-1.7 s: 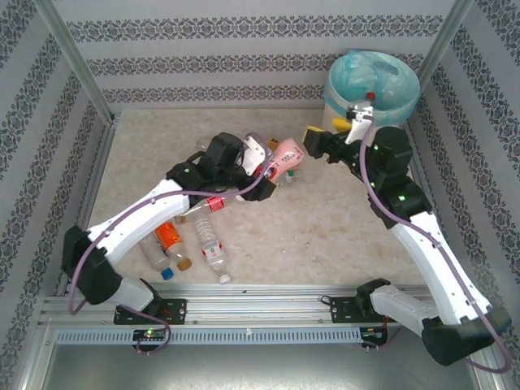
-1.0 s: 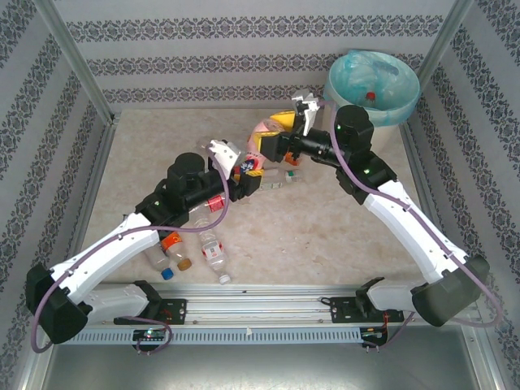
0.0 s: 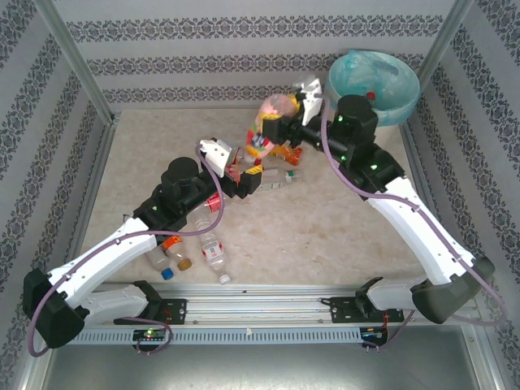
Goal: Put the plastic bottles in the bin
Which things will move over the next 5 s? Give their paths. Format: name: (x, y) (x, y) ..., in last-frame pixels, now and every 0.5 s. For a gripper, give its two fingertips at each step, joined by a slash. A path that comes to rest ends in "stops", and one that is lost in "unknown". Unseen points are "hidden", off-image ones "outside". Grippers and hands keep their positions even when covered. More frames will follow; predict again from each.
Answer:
pink bottle: (266, 128) hidden hidden hidden hidden hidden hidden hidden (375, 97) hidden hidden
robot's right gripper: (261, 116)/(277, 103) (349, 15)/(379, 9) (362, 57)/(385, 50) (375, 79)/(397, 78) (382, 75)/(403, 77) (373, 55)/(396, 55) (368, 72)/(388, 73) (368, 80)/(394, 82) (381, 47)/(400, 48) (374, 85)/(388, 85) (380, 82)/(395, 83)

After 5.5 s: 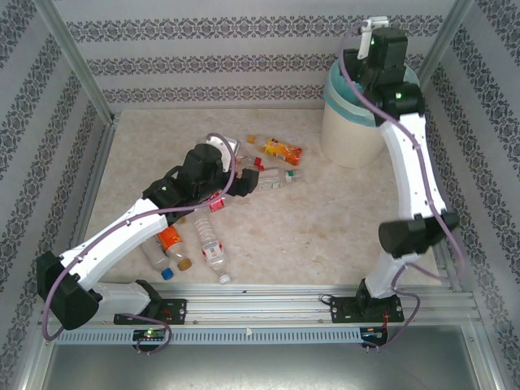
clear water bottle with white cap: (211, 246) (213, 247) (215, 247) (219, 242) (226, 228) (233, 213) (253, 208) (276, 206) (289, 204) (289, 205) (290, 192)
robot's left gripper: (226, 162)/(254, 172) (194, 227)/(224, 229) (202, 246)/(228, 242) (211, 249)/(229, 247) (217, 222)/(234, 222) (222, 183)/(239, 198) (228, 177)/(245, 194) (260, 192)/(277, 207) (281, 195)/(297, 209) (279, 207)/(293, 221) (277, 207)/(288, 219)
robot's right gripper: (350, 54)/(370, 53) (314, 99)/(334, 96) (313, 107)/(333, 106) (313, 109)/(333, 107) (302, 110)/(322, 108) (240, 154)/(250, 136) (237, 157)/(250, 139) (272, 137)/(293, 127) (315, 129)/(339, 125) stops

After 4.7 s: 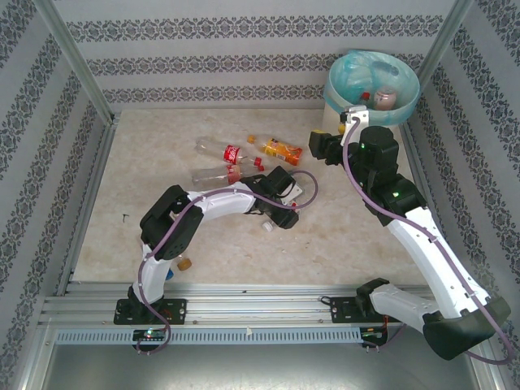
clear water bottle with white cap: (288, 205) (292, 184) (271, 168) (265, 161) (259, 154) (273, 134) (315, 87) (361, 58) (378, 59) (369, 85) (364, 89)
robot's left gripper: (279, 209)/(291, 221) (275, 190)/(287, 202) (257, 172)/(271, 184) (250, 165)/(265, 177) (245, 163)/(263, 175) (238, 156)/(266, 175) (226, 150)/(256, 168) (229, 153)/(259, 169) (235, 158)/(264, 174) stops
robot's right gripper: (315, 132)/(338, 129) (313, 130)/(335, 128) (279, 130)/(301, 124) (267, 129)/(286, 125) (263, 126)/(276, 123) (275, 112)/(289, 109) (322, 65)/(342, 61) (376, 28)/(400, 27) (391, 25)/(413, 25) (373, 60)/(391, 58) (365, 89)/(381, 86)

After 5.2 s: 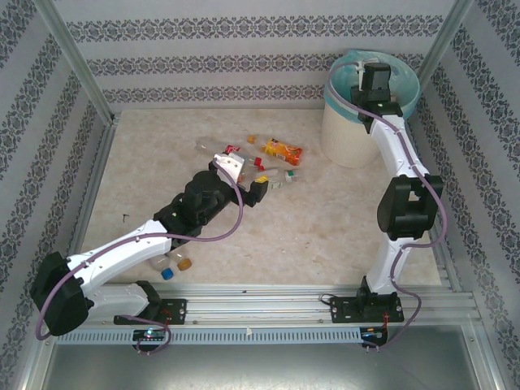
orange-label bottle with gold cap: (171, 241) (171, 241) (171, 241) (171, 241) (171, 241) (171, 241) (175, 242) (181, 241) (182, 236) (179, 227) (194, 159)
robot's left gripper: (236, 161)/(264, 176) (236, 162)/(264, 177) (235, 162)/(263, 177) (214, 162)/(243, 171) (154, 205)/(181, 193) (155, 231)/(176, 218) (166, 242)/(184, 229) (173, 244)/(192, 231) (178, 242)/(194, 233) (172, 231)/(187, 222) (187, 160)/(202, 159)
robot's right gripper: (364, 91)/(380, 88) (361, 75)/(388, 74) (366, 56)/(386, 56) (344, 62)/(366, 61) (291, 83)/(315, 76) (280, 103)/(302, 96) (280, 105)/(302, 98) (280, 105)/(302, 98) (281, 106)/(303, 99) (275, 108)/(297, 100) (249, 122)/(264, 110)

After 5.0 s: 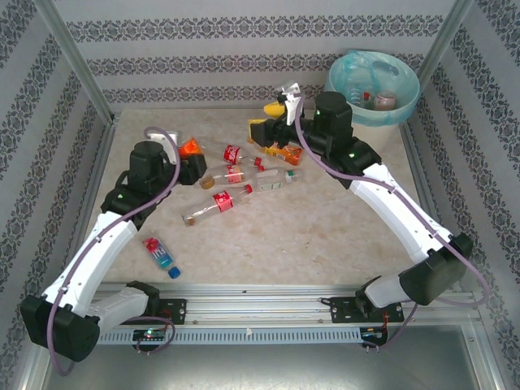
orange-label bottle with gold cap: (194, 159) (223, 166) (234, 173) (235, 175) (276, 147) (327, 111) (379, 75) hidden hidden hidden hidden
robot's left gripper: (188, 159)/(203, 159) (225, 158)/(235, 171) (236, 168)/(242, 183) (237, 170)/(243, 186) (231, 161)/(243, 190) (225, 150)/(242, 173) (249, 155)/(264, 176) (250, 156)/(266, 176) (247, 158)/(265, 176) (247, 159)/(266, 177) (229, 159)/(253, 171)
robot's right gripper: (248, 123)/(264, 110) (236, 153)/(244, 135) (222, 173)/(229, 154) (221, 176)/(226, 159) (224, 167)/(231, 152) (269, 115)/(285, 104) (370, 44)/(394, 43) (375, 64)/(395, 64) (385, 73)/(409, 75) (384, 67)/(405, 69) (359, 74)/(376, 76)

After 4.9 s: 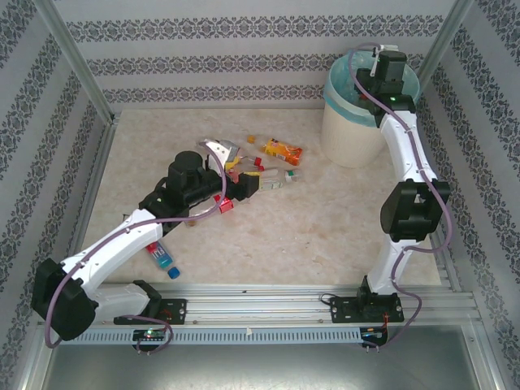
bottle with blue cap: (159, 254) (159, 254) (159, 254) (158, 246) (158, 238) (164, 218) (200, 147) (213, 136) (221, 140) (228, 143) (231, 145)
robot's left gripper: (239, 160)/(260, 175) (171, 187)/(200, 184) (140, 244)/(167, 225) (150, 263)/(173, 245) (159, 259)/(176, 247) (146, 223)/(163, 212) (177, 141)/(193, 142) (227, 151)/(239, 161) stops
robot's right gripper: (364, 75)/(382, 76) (330, 54)/(351, 53) (277, 102)/(297, 97) (276, 103)/(296, 99) (275, 104)/(295, 99) (266, 111)/(286, 104) (259, 116)/(278, 106) (246, 143)/(258, 126) (223, 155)/(236, 133) (217, 156)/(231, 134) (215, 155)/(228, 137)

